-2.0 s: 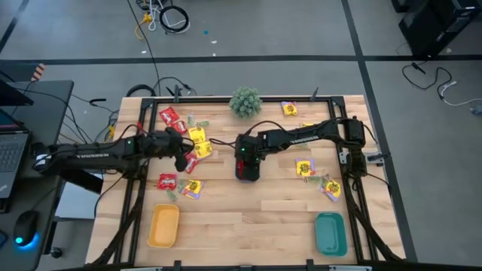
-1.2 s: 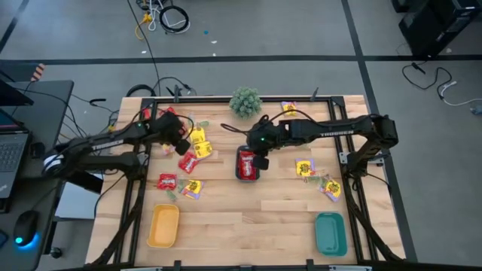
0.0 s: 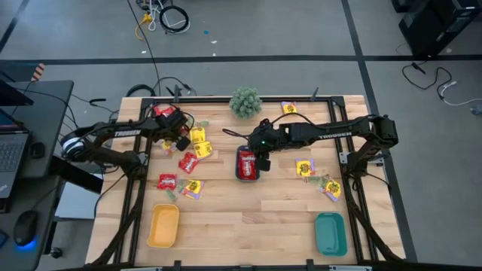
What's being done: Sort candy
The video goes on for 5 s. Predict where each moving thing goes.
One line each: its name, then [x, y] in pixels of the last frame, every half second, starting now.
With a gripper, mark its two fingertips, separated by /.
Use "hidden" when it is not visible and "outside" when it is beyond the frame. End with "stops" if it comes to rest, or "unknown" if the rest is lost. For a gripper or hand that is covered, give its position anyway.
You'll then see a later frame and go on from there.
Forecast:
red candy packet: [179, 127] [183, 126] [205, 129] [213, 136] [219, 142] [221, 146] [226, 148] [227, 148] [233, 142] [244, 144] [251, 153]
robot's left gripper: [177, 133]/[177, 133] [185, 132]/[185, 132] [205, 134]/[205, 134] [214, 141]/[214, 141] [213, 147]/[213, 147] [218, 151]/[218, 151] [221, 152]/[221, 152] [223, 146]/[222, 147] [222, 133]/[217, 139] [221, 127]/[219, 134] [221, 126]/[220, 133]
robot's right gripper: [251, 152]/[252, 145] [255, 144]/[257, 136] [243, 144]/[245, 136] [234, 142]/[236, 133] [234, 142]/[234, 131] [234, 145]/[231, 133] [235, 153]/[232, 143] [234, 150]/[233, 149] [240, 145]/[240, 144] [251, 148]/[252, 148] [256, 157]/[257, 157]

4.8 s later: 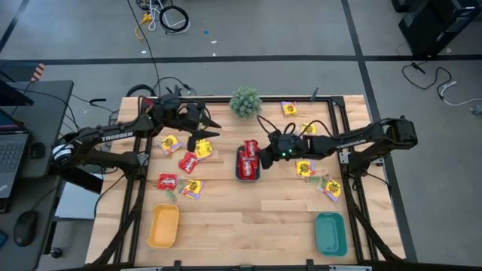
red candy packet: [252, 149] [249, 159] [246, 163] stops
robot's left gripper: [221, 126]/[220, 134] [221, 125]/[221, 133] [221, 126]/[220, 133] [219, 129]/[219, 135] [219, 131]/[218, 134] [217, 131]/[217, 133] [194, 127]/[194, 128] [176, 119]/[180, 123] [171, 117]/[177, 124] [173, 112]/[180, 119] [174, 112]/[181, 118]
robot's right gripper: [255, 154]/[256, 154] [252, 163]/[252, 162] [250, 163]/[253, 162] [249, 160]/[251, 158] [244, 162]/[244, 162] [246, 159]/[246, 159] [250, 150]/[251, 147] stops

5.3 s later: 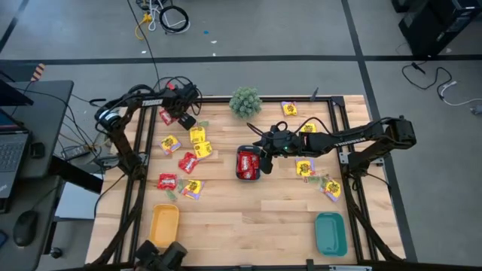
red candy packet: [169, 115] [165, 114] [169, 113] [189, 122] [213, 134] [236, 146] [240, 147] [244, 147] [248, 148] [249, 155] [249, 159]
robot's left gripper: [174, 112]/[181, 119] [169, 112]/[171, 114] [174, 110]/[174, 111] [205, 111]/[205, 111] [230, 127]/[230, 127] [232, 141]/[232, 141] [232, 140]/[232, 140] [235, 135]/[233, 138] [231, 121]/[229, 128] [227, 120]/[226, 128] [227, 120]/[226, 127]
robot's right gripper: [251, 152]/[253, 146] [251, 152]/[253, 146] [251, 152]/[253, 145] [264, 147]/[266, 140] [263, 148]/[264, 141] [251, 146]/[251, 138] [244, 146]/[244, 140] [246, 144]/[246, 143] [255, 146]/[255, 146] [260, 152]/[260, 152] [255, 158]/[255, 158]

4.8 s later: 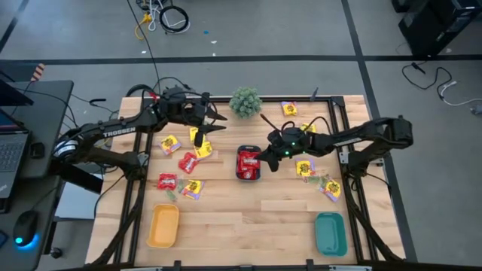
red candy packet: [188, 163] [188, 163] [188, 163] [188, 163] [188, 163] [188, 163] [188, 163] [188, 163] [189, 162] [189, 161] [201, 153]
robot's left gripper: [227, 120]/[226, 127] [226, 120]/[225, 128] [225, 121]/[224, 129] [222, 122]/[222, 128] [221, 124]/[220, 128] [210, 136]/[210, 140] [181, 156]/[183, 159] [177, 161]/[182, 167] [180, 162]/[185, 168] [181, 163]/[182, 163] [195, 154]/[195, 154]
robot's right gripper: [255, 157]/[255, 157] [254, 156]/[255, 155] [254, 156]/[255, 153] [246, 159]/[246, 159] [244, 160]/[244, 160] [247, 154]/[248, 151] [248, 156]/[250, 150] [248, 159]/[249, 153] [248, 159]/[249, 153] [248, 159]/[249, 153] [256, 156]/[257, 149]

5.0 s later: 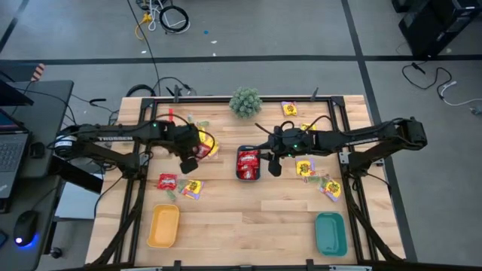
red candy packet: [201, 153] [231, 156] [246, 169] stops
robot's left gripper: [195, 154]/[195, 154] [226, 158]/[226, 158] [241, 166]/[241, 166] [241, 163]/[241, 165] [241, 162]/[238, 166] [239, 164]/[239, 164] [215, 166]/[215, 166] [194, 174]/[194, 174] [175, 179]/[176, 181] [165, 180]/[168, 186] [166, 181]/[168, 186]
robot's right gripper: [256, 156]/[257, 149] [268, 154]/[269, 148] [271, 155]/[273, 149] [271, 155]/[273, 149] [271, 154]/[273, 148] [261, 160]/[261, 160] [246, 172]/[246, 172] [247, 169]/[247, 169] [246, 168]/[247, 166] stops

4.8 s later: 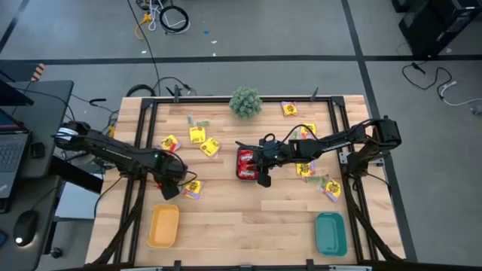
red candy packet: [167, 181] hidden hidden hidden [200, 169] [200, 168] [202, 167] [204, 165] [205, 165] [207, 163] [215, 157]
small green candy: [171, 195] hidden hidden hidden [185, 183] stops
small green candy: [181, 186] [182, 183] hidden hidden [200, 184] stops
robot's left gripper: [166, 181]/[169, 187] [167, 175]/[167, 176] [174, 169]/[174, 169] [192, 168]/[192, 168] [197, 168]/[198, 173] [191, 168]/[192, 171] [197, 168]/[197, 168] [196, 165]/[196, 169] [196, 161]/[195, 169] [198, 164]/[198, 167] [204, 158]/[204, 158]

